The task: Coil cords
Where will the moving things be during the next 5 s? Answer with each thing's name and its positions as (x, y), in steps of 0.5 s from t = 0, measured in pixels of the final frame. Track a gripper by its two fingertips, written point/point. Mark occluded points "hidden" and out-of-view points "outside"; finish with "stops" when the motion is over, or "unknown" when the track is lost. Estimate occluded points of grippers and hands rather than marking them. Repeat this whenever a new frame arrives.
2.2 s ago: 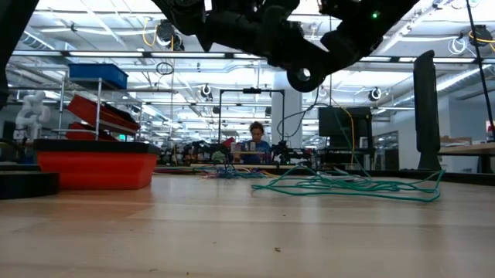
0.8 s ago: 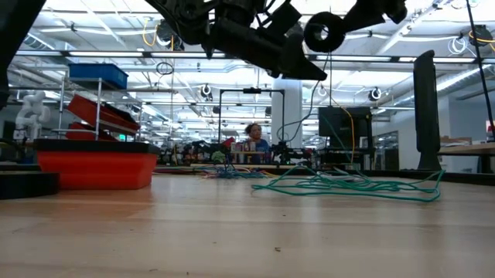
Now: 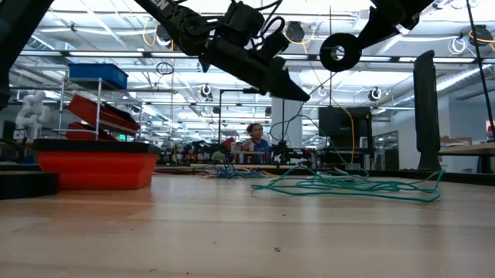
black spool: (340, 52) (339, 44) (338, 33) (338, 25) (334, 19) hidden hidden hidden hidden hidden hidden
robot's left gripper: (308, 99)/(308, 99) (313, 143)/(314, 143) (345, 117)/(347, 117) (363, 107)/(367, 108) (365, 116)/(367, 116) (339, 171)/(339, 171) (329, 193)/(329, 193) (328, 185)/(327, 184) (304, 146)/(297, 139) (261, 136)/(252, 135) (242, 129)/(234, 129)
robot's right gripper: (353, 50)/(353, 50) (353, 48)/(353, 48) (352, 31)/(352, 31) (351, 26)/(351, 26) (346, 17)/(346, 17) outside outside outside stops

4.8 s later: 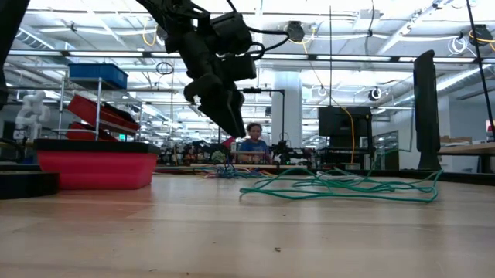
robot's left gripper: (244, 137)/(236, 138) (245, 97)/(238, 96) (283, 40)/(277, 30) (336, 37)/(342, 28) (347, 30)/(353, 21) (348, 35)/(354, 26) (345, 43)/(352, 34) (345, 45)/(350, 37) stops

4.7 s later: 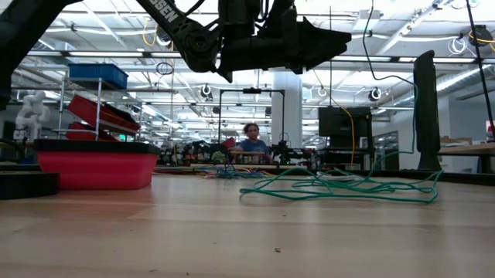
robot's left gripper: (347, 46)/(351, 37) (344, 52)/(349, 44) (343, 45)/(347, 37) (339, 37)/(346, 28) (352, 22)/(357, 10) (359, 46)/(365, 37) (360, 47)/(365, 38) (346, 62)/(349, 57) (344, 60)/(346, 57) (328, 53)/(328, 53) (311, 53)/(311, 53)

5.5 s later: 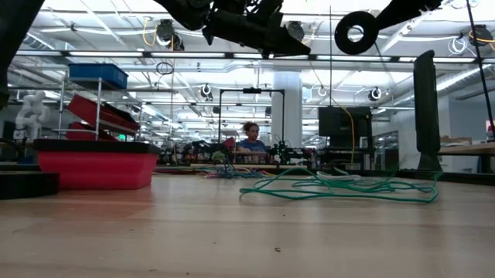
black spool: (357, 32) (351, 29) (345, 25) (340, 16) (338, 10) (345, 21) (359, 46) (353, 65) (344, 54) (338, 46) (335, 36)
robot's left gripper: (309, 51)/(309, 51) (308, 66)/(308, 65) (342, 83)/(344, 76) (370, 93)/(376, 85) (365, 104)/(369, 99) (342, 101)/(342, 101) (317, 68)/(317, 68) (326, 53)/(326, 53) (337, 32)/(337, 32) (347, 27)/(347, 27) (347, 27)/(348, 26)
robot's right gripper: (369, 31)/(369, 31) (364, 40)/(364, 40) (359, 29)/(359, 29) (352, 12)/(352, 12) (349, 7)/(349, 7) (357, 21)/(357, 21) (372, 43)/(372, 43) (363, 61)/(363, 61) (356, 49)/(356, 49) (350, 44)/(350, 44) (347, 37)/(347, 37)

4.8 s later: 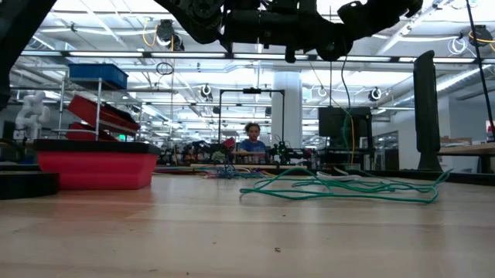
black spool: (334, 42) (337, 29) (341, 16) (335, 8) (339, 2) hidden hidden hidden hidden hidden hidden
robot's left gripper: (348, 30)/(348, 29) (347, 22)/(348, 21) (351, 6)/(352, 5) (360, 20)/(361, 18) (351, 37)/(352, 35) (342, 51)/(345, 48) (349, 43)/(350, 39) (358, 37)/(359, 30) (361, 48)/(364, 41) (360, 52)/(363, 47) (358, 55)/(358, 55)
robot's right gripper: (347, 40)/(347, 40) (350, 28)/(350, 28) (355, 18)/(355, 18) (350, 13)/(350, 13) outside outside outside outside outside outside outside

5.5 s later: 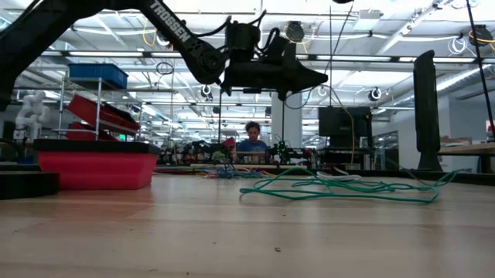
black spool: (343, 0) (359, 27) (364, 53) (361, 63) (350, 51) (351, 44) (353, 34) (357, 28) (365, 40) (365, 45) (358, 40)
green cord: (347, 172) (347, 173) (347, 172) (348, 171) (348, 171) (344, 171) (341, 171) (339, 170) stops
robot's left gripper: (328, 78)/(328, 78) (329, 74)/(329, 74) (330, 71)/(330, 71) (337, 58)/(337, 58) (351, 41)/(351, 41) (337, 25)/(337, 25) (322, 48)/(322, 48) (315, 62)/(315, 62) (303, 47)/(303, 47) (311, 34)/(311, 34) (328, 11)/(328, 11)
robot's right gripper: outside (371, 27)/(371, 27) (381, 58)/(381, 58) (372, 61)/(372, 61) (362, 48)/(362, 48) (363, 41)/(363, 41) (368, 29)/(368, 29) (371, 24)/(371, 24) (380, 43)/(380, 43) (380, 50)/(380, 50) (369, 45)/(369, 45)

